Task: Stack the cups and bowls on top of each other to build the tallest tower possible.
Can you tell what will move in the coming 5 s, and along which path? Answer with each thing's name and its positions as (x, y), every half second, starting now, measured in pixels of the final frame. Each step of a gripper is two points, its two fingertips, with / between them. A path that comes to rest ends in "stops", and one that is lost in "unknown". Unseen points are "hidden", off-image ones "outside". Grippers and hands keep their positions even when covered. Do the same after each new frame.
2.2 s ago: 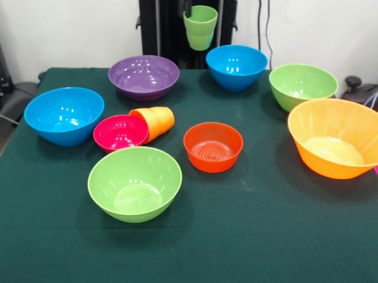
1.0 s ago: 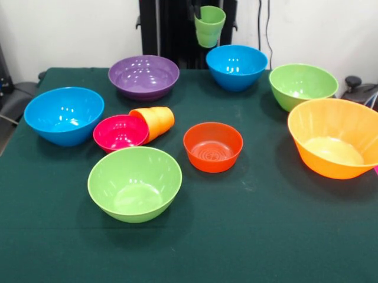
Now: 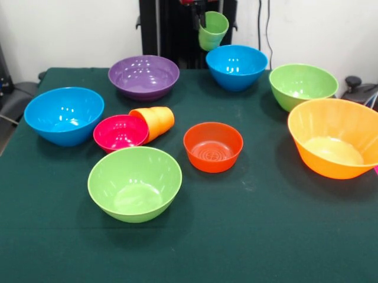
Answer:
green plastic cup: (213, 30) (209, 37) (204, 38) (206, 38) (211, 42) (205, 38) (211, 42) (222, 58) (221, 73) (212, 82) (208, 84)
gripper: (203, 29)/(203, 29) (197, 31)/(197, 31) (190, 31)/(190, 31) (193, 32)/(193, 32) (199, 37)/(199, 37) (189, 30)/(189, 30) (192, 27)/(192, 27) (212, 55)/(212, 55) (210, 69)/(210, 69) (201, 78)/(201, 78) (195, 81)/(195, 81)

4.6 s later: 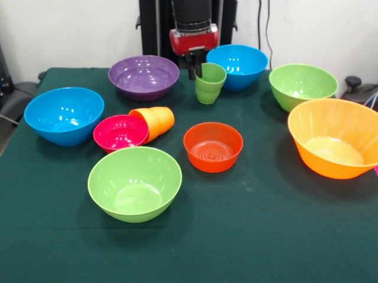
green plastic cup: (210, 83) (207, 84) (201, 86) (200, 89) stops
gripper: (199, 79)/(199, 79) (194, 82)/(194, 82) (204, 87)/(187, 90) (193, 84)/(176, 87) (144, 46)/(125, 45) (137, 24)/(117, 21) (164, 49)/(145, 50) (181, 68)/(163, 71) (185, 72)/(167, 75) stops

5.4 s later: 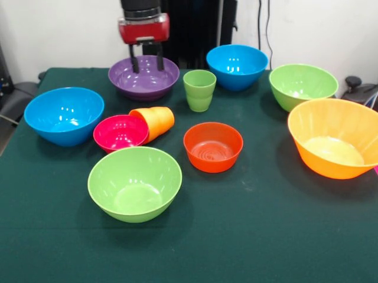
gripper: (162, 71)/(144, 73) (141, 81)/(123, 82) (164, 104)/(147, 107) (175, 114)/(158, 117) (163, 112)/(145, 115) (135, 98)/(118, 98) (138, 98)/(120, 99) (138, 98)/(120, 99) (142, 100)/(125, 101) (137, 95)/(119, 96) (113, 69)/(93, 69)

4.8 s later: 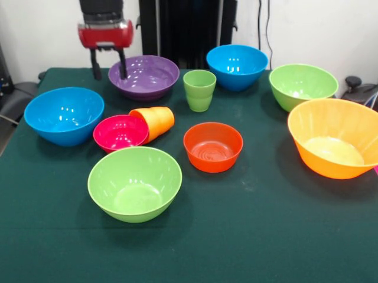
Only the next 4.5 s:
gripper: (124, 80)/(105, 80) (111, 58)/(89, 58) (141, 73)/(120, 76) (153, 95)/(134, 99) (142, 100)/(123, 104) (136, 100)/(117, 103) (124, 95)/(103, 97) (94, 80)/(72, 80) (59, 60)/(36, 58) (84, 57)/(61, 56)

